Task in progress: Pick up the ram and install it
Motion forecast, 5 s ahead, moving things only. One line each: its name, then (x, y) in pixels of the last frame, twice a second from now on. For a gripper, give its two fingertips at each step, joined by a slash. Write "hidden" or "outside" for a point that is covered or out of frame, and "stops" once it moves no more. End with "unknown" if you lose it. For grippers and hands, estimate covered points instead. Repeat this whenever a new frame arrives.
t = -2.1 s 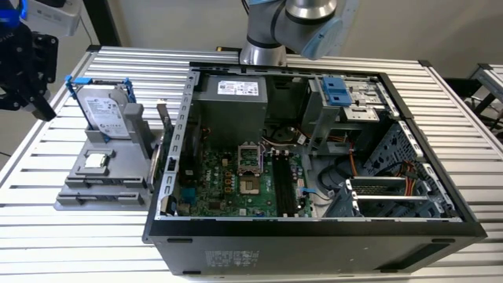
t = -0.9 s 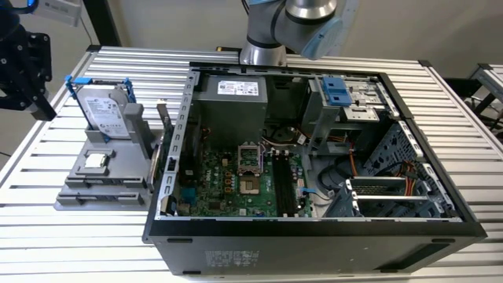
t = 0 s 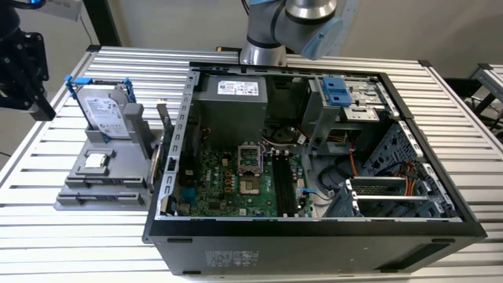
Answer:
gripper: (48, 118)/(48, 118) (48, 119)/(48, 119) (48, 119)/(48, 119) (48, 119)/(48, 119) (48, 119)/(48, 119) (49, 108)/(42, 125) (52, 91)/(32, 137) (52, 91)/(32, 137) (52, 91)/(31, 137) (54, 92)/(31, 138) (56, 95)/(33, 141)

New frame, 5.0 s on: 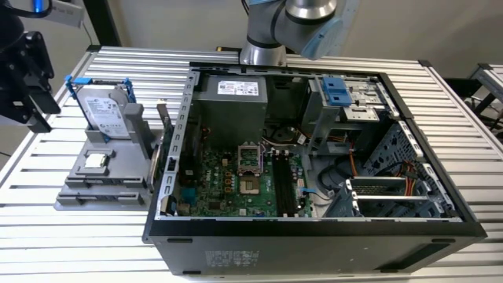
gripper: (56, 95)/(33, 141) (57, 97)/(35, 143) (59, 99)/(36, 145) (61, 102)/(39, 148) (63, 106)/(41, 151) (65, 109)/(43, 154) (67, 112)/(45, 157) (68, 115)/(47, 161) (69, 120)/(48, 166) (70, 124)/(50, 170) (72, 126)/(52, 172)

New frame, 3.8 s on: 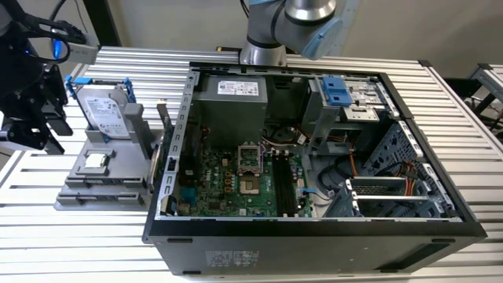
gripper: (68, 118)/(48, 164) (70, 122)/(49, 168) (71, 125)/(51, 171) (73, 128)/(53, 174) (74, 131)/(55, 177) (75, 136)/(55, 182) (76, 139)/(57, 185) (79, 142)/(60, 188) (81, 144)/(63, 190) (83, 147)/(65, 192) (84, 150)/(67, 195)

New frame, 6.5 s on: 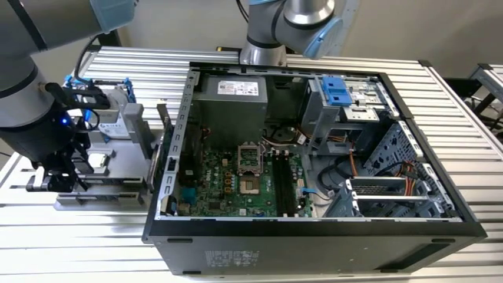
gripper: (89, 157)/(73, 201) (91, 159)/(75, 203) (92, 162)/(77, 205) (93, 164)/(78, 207) (94, 166)/(79, 210) (95, 168)/(81, 211) (96, 170)/(82, 213) (97, 172)/(82, 215) stops

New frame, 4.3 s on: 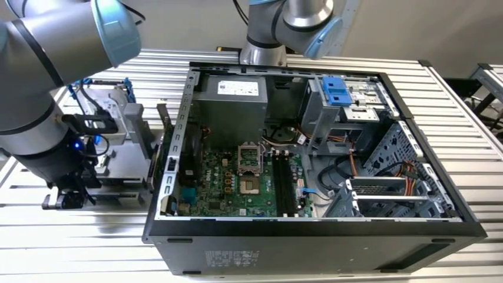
gripper: (97, 173)/(83, 216) (97, 174)/(83, 217) (97, 174)/(83, 217) (97, 174)/(83, 217) (95, 182)/(86, 209) (93, 197)/(93, 197) stops

